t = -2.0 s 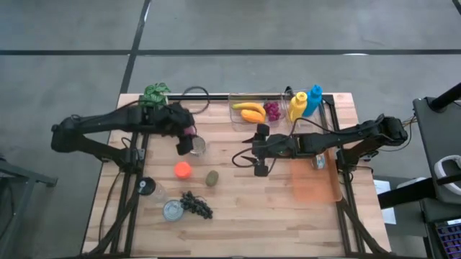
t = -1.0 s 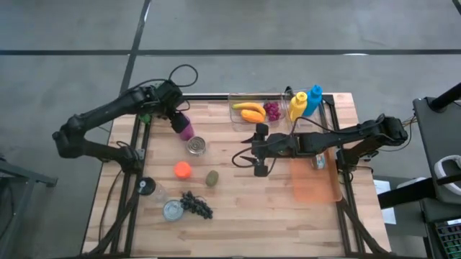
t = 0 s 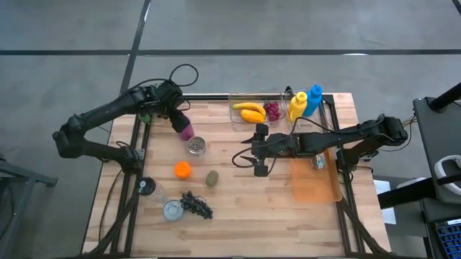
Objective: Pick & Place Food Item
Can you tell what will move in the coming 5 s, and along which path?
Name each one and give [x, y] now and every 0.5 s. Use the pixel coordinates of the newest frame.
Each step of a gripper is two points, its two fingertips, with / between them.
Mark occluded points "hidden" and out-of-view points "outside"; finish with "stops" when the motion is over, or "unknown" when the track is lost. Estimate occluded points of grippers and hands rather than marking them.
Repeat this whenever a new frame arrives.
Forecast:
purple squeeze bottle: [184, 129] [184, 129] [184, 129] [184, 129] [184, 129] [184, 128] [184, 127] [186, 123] [191, 110] [204, 122] [219, 143]
robot's left gripper: [178, 111]/[182, 116] [178, 111]/[182, 116] [178, 111]/[182, 116] [178, 112]/[181, 116] [177, 113]/[181, 117] [178, 113]/[179, 115] [178, 113]/[179, 115] [179, 109]/[181, 111] [182, 99]/[183, 101] [195, 111]/[196, 113] [215, 131]/[216, 134]

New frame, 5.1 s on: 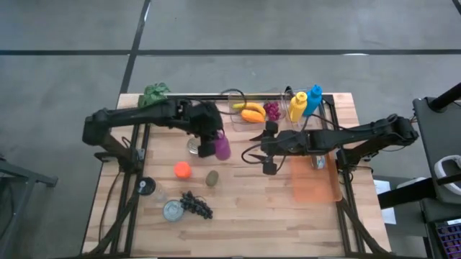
purple squeeze bottle: [221, 145] [227, 165] [228, 173] stops
robot's left gripper: [218, 135]/[218, 137] [225, 154]/[224, 157] [227, 166]/[226, 169] [228, 168]/[228, 171] [229, 167]/[228, 172] [229, 167]/[228, 172] [229, 167]/[228, 172] [229, 167]/[228, 172] [230, 165]/[228, 172] [227, 159]/[225, 166] [214, 152]/[212, 160]
robot's right gripper: [249, 155]/[250, 141] [253, 155]/[254, 143] [254, 159]/[254, 145] [254, 159]/[254, 146] [254, 159]/[254, 146] [254, 159]/[254, 146] [254, 159]/[254, 146] [254, 159]/[254, 146] [254, 159]/[254, 146] [254, 159]/[254, 146] [246, 163]/[246, 150]

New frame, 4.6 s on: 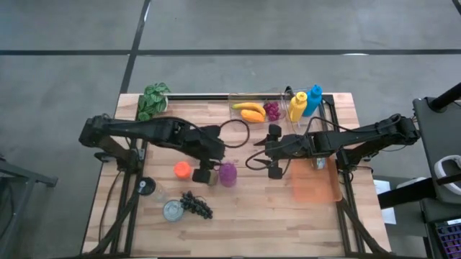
robot's left gripper: [224, 156]/[222, 164] [211, 153]/[209, 160] [203, 152]/[202, 159] stops
robot's right gripper: [254, 159]/[254, 146] [243, 166]/[242, 153] [232, 167]/[232, 154] [230, 169]/[230, 157] [226, 171]/[225, 159] [225, 172]/[224, 160] [224, 173]/[223, 161] [223, 173]/[223, 161] [223, 173]/[223, 161] [223, 171]/[223, 163] [223, 169]/[223, 166]

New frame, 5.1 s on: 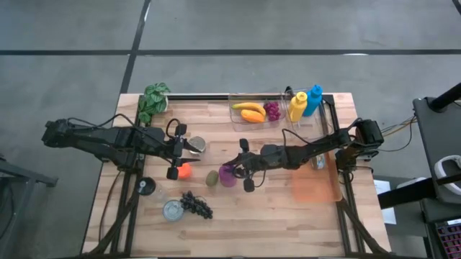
purple squeeze bottle: [228, 174] [231, 170] [239, 161] [256, 143] [273, 126] [290, 112] [300, 111] [307, 116] [314, 116] [317, 115] [318, 117]
robot's right gripper: [223, 169]/[223, 166] [224, 168]/[224, 165] [232, 158]/[232, 155] [253, 135]/[254, 132] [274, 113]/[276, 111] [295, 97]/[297, 95] [308, 95]/[311, 94] [314, 97]/[316, 96] [322, 98]/[324, 97] [325, 99]/[328, 98] [328, 101]/[330, 101]

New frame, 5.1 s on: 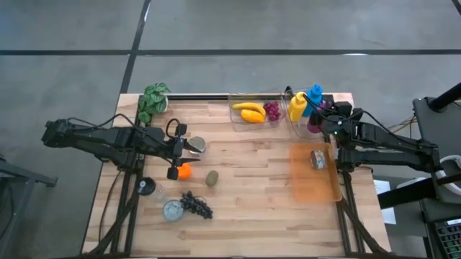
robot's left gripper: [202, 152]/[201, 160] [202, 152]/[201, 160] [202, 152]/[201, 160] [202, 152]/[201, 160] [202, 153]/[201, 160] [202, 153]/[201, 160] [202, 152]/[201, 159] [202, 152]/[201, 159] [202, 152]/[201, 160] [204, 157]/[202, 164] [211, 163]/[209, 169]
robot's right gripper: [327, 101]/[330, 101] [324, 105]/[327, 105] [323, 104]/[328, 104] [322, 104]/[330, 104] [322, 102]/[332, 102] [318, 100]/[327, 99] [305, 110]/[309, 108] [289, 132]/[290, 131] [285, 151]/[285, 151] [284, 155]/[284, 155] [283, 155]/[283, 155]

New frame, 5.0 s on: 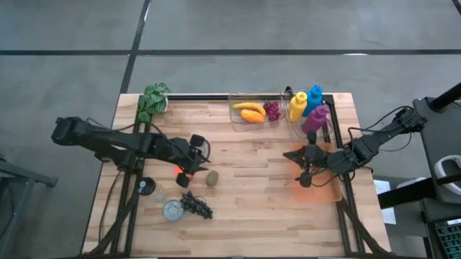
green-brown kiwi: [212, 178] [212, 178] [212, 178] [212, 178] [212, 178] hidden hidden hidden [222, 170] [234, 166] [246, 163]
robot's left gripper: [211, 163]/[209, 169] [213, 166]/[210, 171] [213, 172]/[210, 177] [213, 175]/[210, 180] [214, 178]/[211, 183] [221, 172]/[218, 177] [220, 167]/[218, 172] [210, 168]/[210, 174] [212, 175]/[212, 180] [227, 165]/[227, 170] [229, 156]/[230, 161]

